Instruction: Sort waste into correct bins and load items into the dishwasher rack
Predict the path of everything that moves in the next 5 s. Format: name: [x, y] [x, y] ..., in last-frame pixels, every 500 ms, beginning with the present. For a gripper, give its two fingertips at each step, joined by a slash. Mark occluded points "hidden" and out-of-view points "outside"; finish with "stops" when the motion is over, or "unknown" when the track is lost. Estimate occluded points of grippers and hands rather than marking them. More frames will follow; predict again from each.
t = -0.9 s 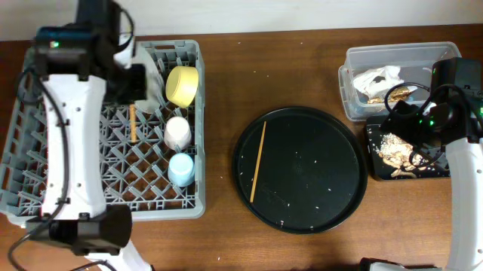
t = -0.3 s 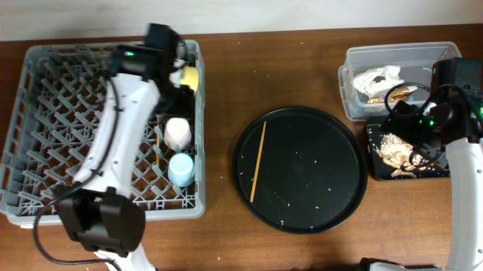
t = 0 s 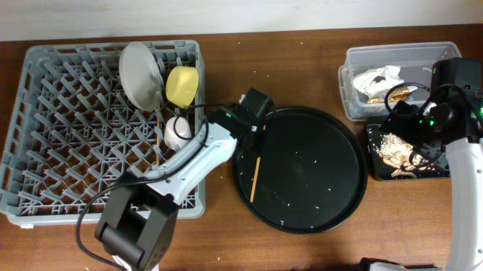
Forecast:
wooden chopstick: [258, 162] [260, 159] [225, 134] [157, 124] stops
robot's left gripper: [237, 139]/[255, 143] [257, 159]/[261, 160] [204, 98]/[204, 98] [128, 109]/[153, 107] [81, 86]/[131, 78] [81, 86]/[131, 77] [81, 86]/[131, 77] [92, 77]/[140, 72] [112, 175]/[155, 171] stops
robot's right gripper: [389, 128]/[428, 153] [389, 129]/[428, 154] [388, 130]/[428, 154] [388, 129]/[428, 154] [409, 130]/[458, 153] [351, 150]/[389, 155] [335, 163]/[370, 164] stops

